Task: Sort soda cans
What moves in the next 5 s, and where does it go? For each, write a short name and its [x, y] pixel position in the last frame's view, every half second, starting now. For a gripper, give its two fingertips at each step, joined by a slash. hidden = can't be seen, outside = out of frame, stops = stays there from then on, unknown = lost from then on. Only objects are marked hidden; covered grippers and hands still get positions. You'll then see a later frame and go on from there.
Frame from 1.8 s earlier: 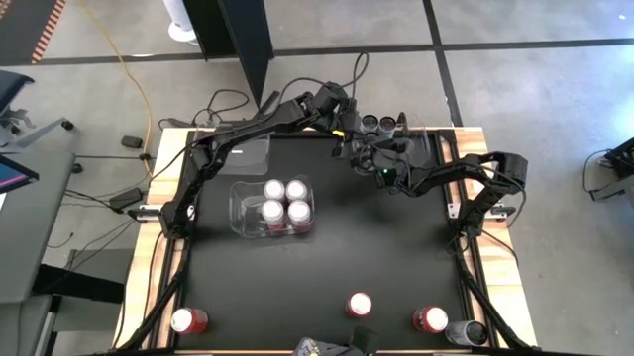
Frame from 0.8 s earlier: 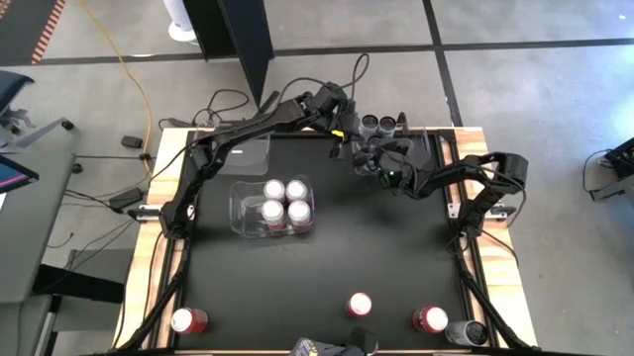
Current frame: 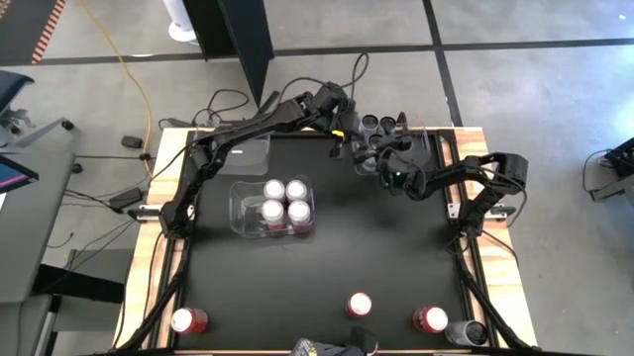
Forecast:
robot's left gripper: [364, 139]/[364, 139] [372, 132]/[372, 132] [368, 125]/[368, 125] [359, 139]/[359, 139] [339, 163]/[339, 163] [300, 221]/[300, 221] [321, 258]/[321, 258] [338, 272]/[338, 272] [345, 271]/[345, 271] stops
robot's right gripper: [360, 131]/[383, 125] [362, 131]/[386, 122] [374, 156]/[397, 140] [403, 213]/[409, 189] [416, 236]/[414, 208] [420, 247]/[414, 220] [418, 279]/[405, 253] [431, 300]/[414, 277] [442, 316]/[425, 291] [447, 328]/[429, 299] [443, 335]/[429, 306]

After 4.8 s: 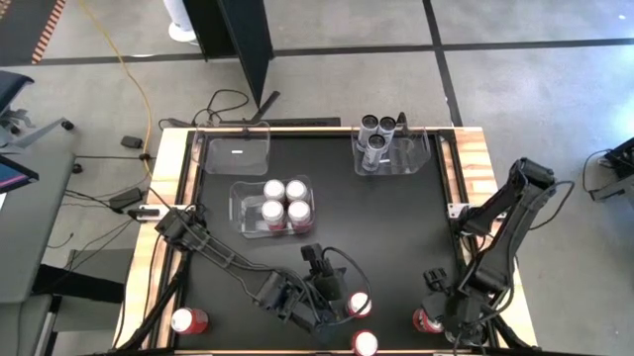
red soda can: [430, 319] hidden hidden hidden [380, 269] [353, 228] [324, 183] [315, 168] [309, 164] [309, 160] [307, 154]
robot's left gripper: [345, 269]/[345, 269] [347, 269]/[347, 269] [346, 269]/[346, 269] [338, 253]/[338, 253] [295, 216]/[295, 216] [277, 190]/[278, 192] [285, 161]/[292, 181] [303, 155]/[306, 180] [311, 153]/[313, 177] [319, 148]/[321, 169] [318, 140]/[320, 161]
robot's right gripper: [444, 331]/[429, 302] [437, 336]/[426, 306] [431, 332]/[423, 307] [421, 320]/[415, 298] [397, 290]/[390, 267] [349, 233]/[344, 209] [331, 195]/[328, 171] [321, 178]/[319, 155] [312, 175]/[310, 153] [311, 173]/[308, 151] [310, 172]/[307, 146]

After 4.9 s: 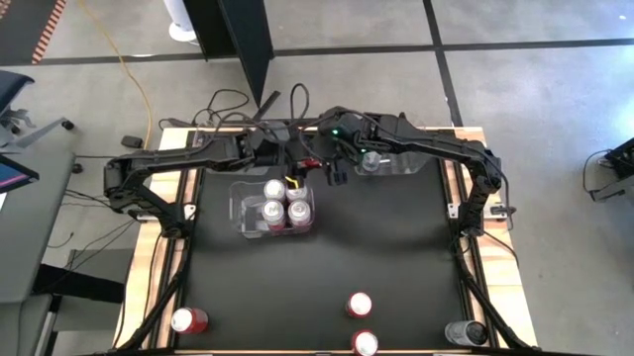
red soda can: [310, 157] [292, 139] [275, 121] [259, 107] [253, 114] [249, 120] [256, 126] [272, 124] stops
clear plastic bin: [233, 149] [233, 149] [233, 149] [233, 149] [233, 149] [233, 149] [238, 149] [250, 150] [254, 150] stops
robot's left gripper: [319, 143]/[321, 164] [316, 136]/[319, 156] [301, 118]/[308, 137] [252, 107]/[267, 116] [243, 118]/[259, 120] [245, 128]/[262, 129] [254, 132]/[269, 133] [272, 131]/[286, 133] [279, 129]/[294, 132] [271, 129]/[286, 133] [269, 127]/[285, 132]
robot's right gripper: [311, 173]/[307, 149] [308, 163]/[306, 136] [319, 151]/[319, 123] [320, 147]/[321, 119] [317, 145]/[318, 116] [318, 145]/[318, 116] [318, 145]/[318, 116] [318, 144]/[317, 116] [316, 143]/[316, 115] [316, 144]/[316, 115] [310, 147]/[308, 125]

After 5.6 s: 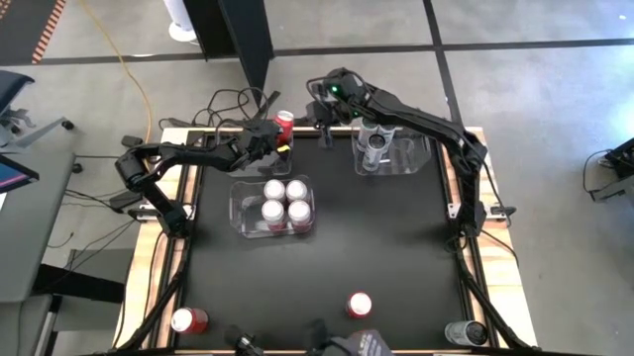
red soda can: [283, 128] [285, 129] [286, 131] [287, 133] [287, 134] [287, 134] [287, 132] [288, 133] [290, 136] stops
robot's left gripper: [279, 128]/[292, 137] [286, 130]/[297, 141] [286, 131]/[297, 142] [285, 130]/[296, 141] [285, 129]/[297, 141] [285, 127]/[298, 139] [283, 124]/[296, 136] [287, 120]/[298, 134] stops
robot's right gripper: [299, 124]/[299, 123] [298, 114]/[298, 114] [290, 121]/[290, 121] [289, 124]/[289, 124] [287, 129]/[287, 129] stops

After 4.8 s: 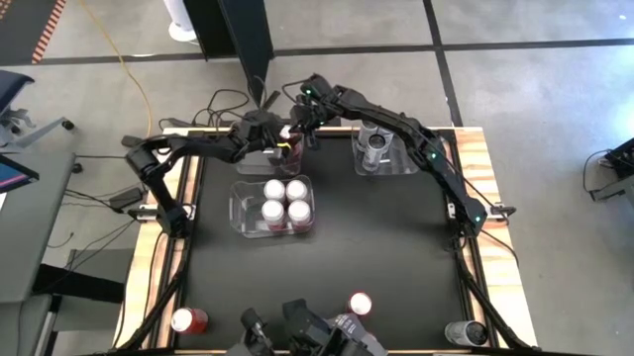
robot's left gripper: [292, 123]/[303, 137] [287, 119]/[298, 133] [275, 113]/[287, 128] [277, 132]/[285, 151] [292, 164]/[295, 186] [301, 214]/[293, 239] [323, 261]/[308, 284] [343, 285]/[325, 306] [359, 298]/[340, 316] [366, 302]/[347, 321] [367, 301]/[349, 321]
robot's right gripper: [289, 133]/[289, 133] [288, 130]/[288, 130] [290, 121]/[290, 121] [323, 138]/[323, 138] [353, 183]/[353, 183] [372, 241]/[373, 238] [361, 281]/[365, 266] [361, 287]/[366, 269] [361, 286]/[366, 268] [361, 285]/[366, 267] [363, 290]/[368, 272]

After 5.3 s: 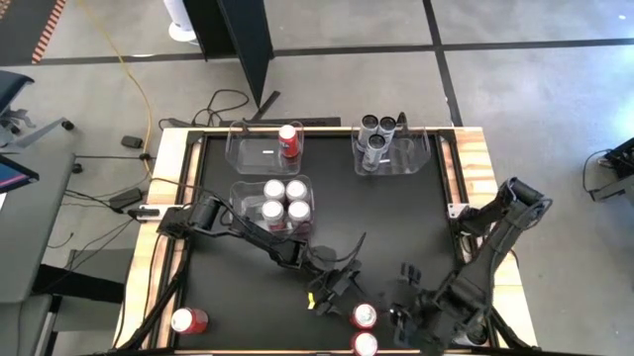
red soda can: [363, 315] [368, 313] [368, 312] [363, 309] [362, 309] [362, 309] [362, 309] [359, 307] [358, 304] [359, 301] [359, 297]
robot's left gripper: [368, 298]/[351, 319] [370, 291]/[355, 313] [372, 282]/[358, 304] [371, 279]/[357, 300] [360, 280]/[346, 299] [352, 292]/[335, 309] [361, 298]/[343, 317] [365, 297]/[349, 317] [368, 298]/[352, 319] [369, 295]/[357, 314] [371, 290]/[361, 310]
robot's right gripper: [376, 311]/[379, 296] [389, 318]/[390, 317] [386, 329]/[386, 328] [372, 319]/[372, 319] [370, 309]/[370, 309] [376, 311]/[376, 310] [375, 311]/[375, 311] [372, 307]/[372, 307] [366, 301]/[366, 300] [365, 298]/[365, 298] [367, 295]/[367, 295]

